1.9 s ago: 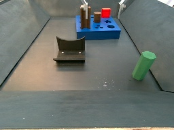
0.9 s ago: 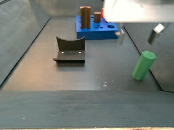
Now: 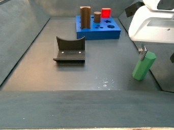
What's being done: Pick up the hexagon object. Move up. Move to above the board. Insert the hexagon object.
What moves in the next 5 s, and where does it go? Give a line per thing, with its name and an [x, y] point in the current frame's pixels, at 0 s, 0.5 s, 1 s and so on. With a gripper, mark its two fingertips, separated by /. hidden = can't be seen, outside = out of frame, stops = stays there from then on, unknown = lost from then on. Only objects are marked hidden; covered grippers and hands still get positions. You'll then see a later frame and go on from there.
green hexagonal peg: [144, 66] [144, 66] [144, 66] [144, 66] [146, 66] [149, 65] [150, 64] [151, 60] [153, 56] [157, 52] [165, 45]
gripper: [142, 59]/[170, 61] [137, 58]/[164, 60] [137, 59]/[164, 61] [137, 61]/[163, 63] [136, 65]/[163, 66] [143, 65]/[155, 65] [145, 63]/[157, 64] [144, 60]/[157, 61] [147, 54]/[159, 55] [151, 51]/[164, 52] [158, 44]/[173, 44]

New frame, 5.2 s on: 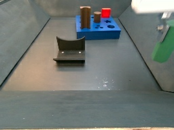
green hexagonal peg: [168, 42] [171, 35] hidden hidden hidden hidden hidden hidden hidden hidden hidden
gripper: [162, 39]/outside outside outside outside outside outside outside outside outside outside outside

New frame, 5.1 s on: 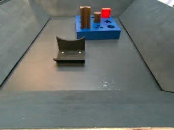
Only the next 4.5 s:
green hexagonal peg: hidden hidden hidden hidden hidden hidden [112, 15] [112, 17] [112, 19] [112, 20]
gripper: outside outside outside outside outside [109, 6]/[116, 6] [108, 13]/[116, 13] [110, 16]/[117, 15] [109, 16]/[116, 15] [109, 23]/[115, 23]

